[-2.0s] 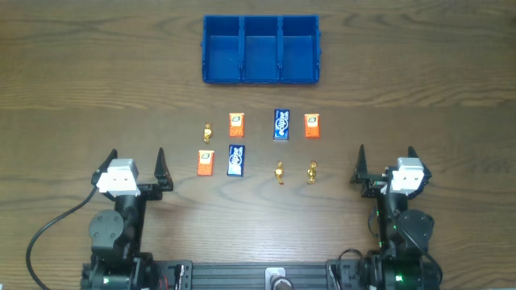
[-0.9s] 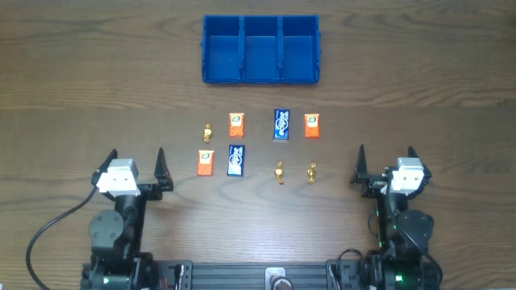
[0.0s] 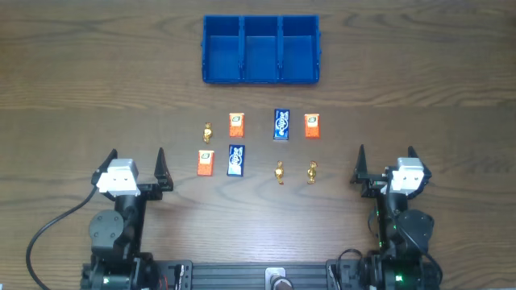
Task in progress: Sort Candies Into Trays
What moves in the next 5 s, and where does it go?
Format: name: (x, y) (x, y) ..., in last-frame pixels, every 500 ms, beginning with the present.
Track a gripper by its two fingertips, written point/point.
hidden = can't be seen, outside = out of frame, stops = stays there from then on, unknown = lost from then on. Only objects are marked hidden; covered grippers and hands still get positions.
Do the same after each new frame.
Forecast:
orange Tic Tac box: (206, 163) (206, 163) (206, 163) (206, 163) (206, 163) (206, 163) (206, 163) (206, 163) (209, 144) (215, 96) (220, 48)
robot's left gripper: (117, 150)/(161, 149) (117, 150)/(161, 149) (117, 150)/(161, 149) (129, 151)/(172, 155) (147, 134)/(191, 141) (181, 155)/(219, 158) (191, 162)/(222, 164) (198, 160)/(218, 161) (203, 160)/(214, 159) (204, 66)/(218, 64) (212, 40)/(225, 39)

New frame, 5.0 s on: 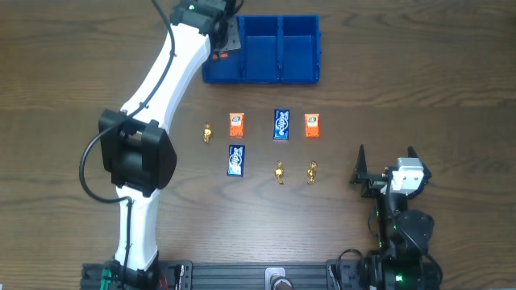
orange Tic Tac box: (220, 48) (217, 47) (225, 64) hidden hidden (228, 64) stops
orange Tic Tac box: (236, 125) (236, 125) (236, 125) (236, 125) hidden hidden hidden hidden hidden (216, 56) (216, 56)
robot's left gripper: (212, 40)/(225, 39) (210, 38)/(222, 38) (203, 39)/(235, 40) (220, 73)/(258, 74) (220, 131)/(250, 131) (228, 131)/(247, 131) (234, 127)/(246, 127) (214, 32)/(228, 30) (217, 48)/(230, 47) (201, 45)/(238, 45) (271, 65)/(315, 69)

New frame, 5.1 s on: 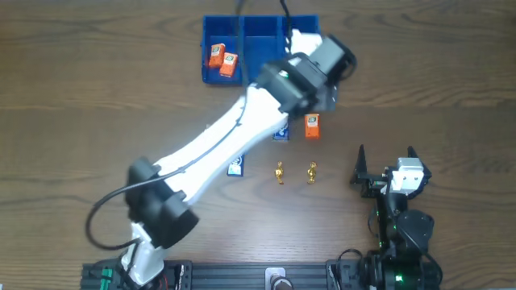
orange Tic Tac box: (312, 126) hidden hidden hidden hidden hidden hidden hidden (231, 66) stops
robot's left gripper: (280, 80)/(323, 85) (294, 124)/(330, 128) (300, 127)/(334, 130) (306, 130)/(328, 131) (311, 130)/(323, 131) (285, 66)/(299, 66) (218, 36)/(232, 35) (212, 41)/(229, 40) (175, 28)/(216, 23) (89, 112)/(141, 111) (118, 142)/(162, 144)

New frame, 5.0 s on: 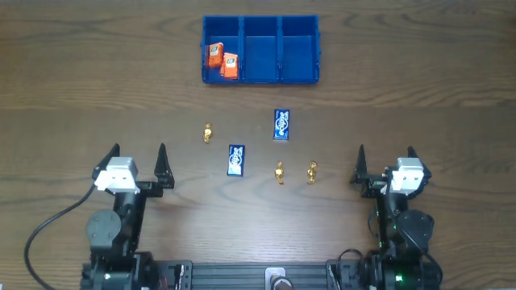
robot's right gripper: (363, 146)/(408, 147) (363, 146)/(408, 147) (365, 142)/(411, 143) (354, 125)/(401, 118) (286, 92)/(326, 84) (220, 146)/(257, 139) (221, 169)/(257, 168) (219, 162)/(255, 162) (225, 161)/(252, 161) (232, 160)/(243, 160) (241, 56)/(255, 57)

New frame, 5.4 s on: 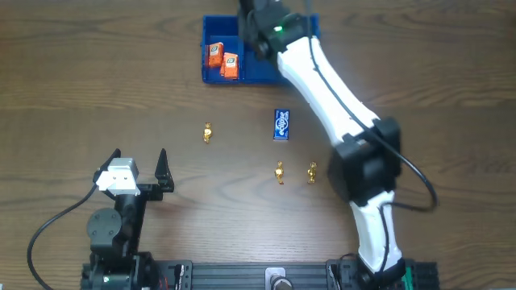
robot's right gripper: (252, 16)/(265, 16) (252, 36)/(269, 36) (256, 58)/(287, 56) (265, 110)/(298, 109) (266, 127)/(296, 128) (271, 128)/(293, 129) (276, 127)/(285, 128) (257, 31)/(269, 32) (257, 43)/(269, 43) (248, 43)/(276, 44) (198, 85)/(233, 79)

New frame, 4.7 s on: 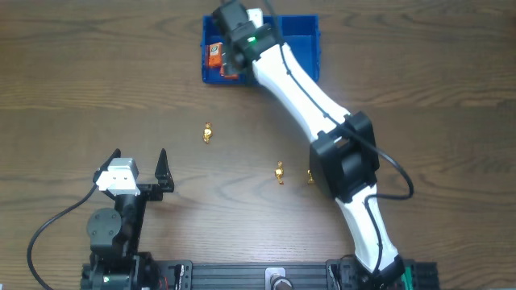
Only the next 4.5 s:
gold-wrapped candy: (207, 133) (207, 133) (207, 133) (207, 133) (207, 133) (211, 131) hidden hidden (292, 58) (294, 59)
robot's right gripper: (236, 59)/(268, 57) (193, 98)/(227, 93) (194, 129)/(222, 126) (202, 131)/(214, 130) (202, 133)/(217, 132) (207, 132)/(214, 132) (223, 84)/(231, 84) (291, 27)/(299, 28) (292, 32)/(308, 33) (269, 63)/(299, 61)

